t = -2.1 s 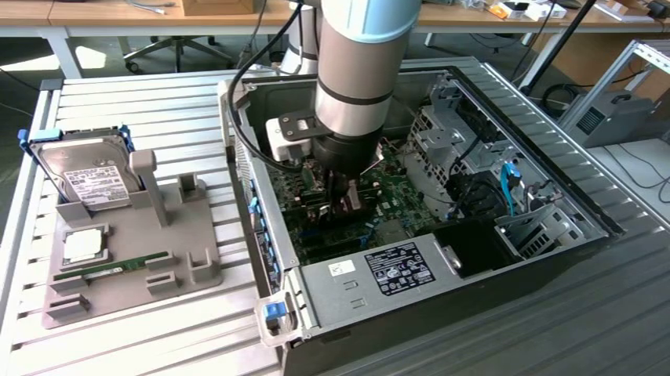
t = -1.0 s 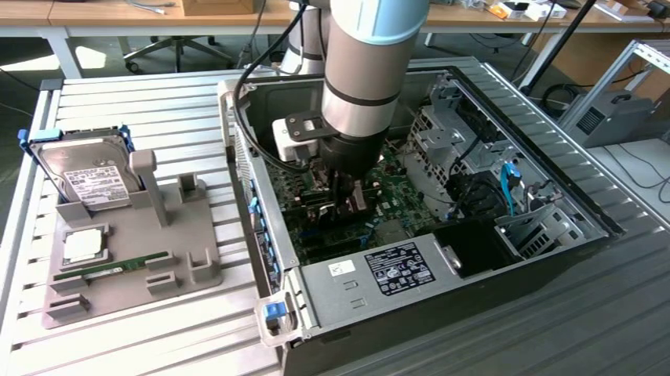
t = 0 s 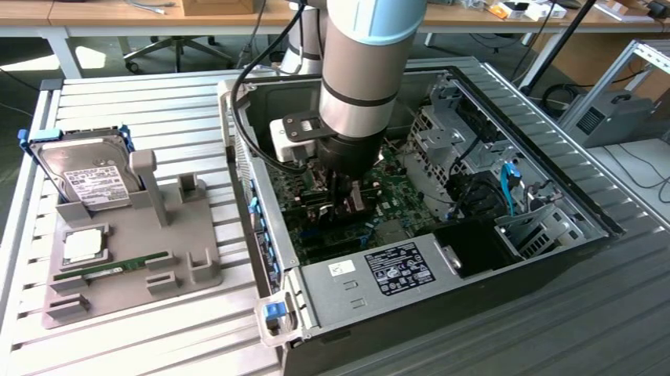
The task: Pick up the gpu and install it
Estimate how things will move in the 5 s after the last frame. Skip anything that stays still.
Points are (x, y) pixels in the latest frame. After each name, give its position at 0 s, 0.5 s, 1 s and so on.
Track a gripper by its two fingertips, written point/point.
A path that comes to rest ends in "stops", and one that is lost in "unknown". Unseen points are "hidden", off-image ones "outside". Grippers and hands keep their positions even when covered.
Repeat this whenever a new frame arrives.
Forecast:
black graphics card: (334, 214) (334, 214) (334, 214) (334, 214) (335, 211) (336, 208) (338, 207) (339, 208) (344, 206) stops
gripper: (334, 200)/(338, 214) (334, 200)/(338, 214) (334, 201)/(338, 212) (334, 202)/(338, 212) (335, 198)/(339, 207) (339, 193)/(342, 202) (339, 193)/(343, 203) (342, 194)/(346, 204) (350, 193)/(354, 202) stops

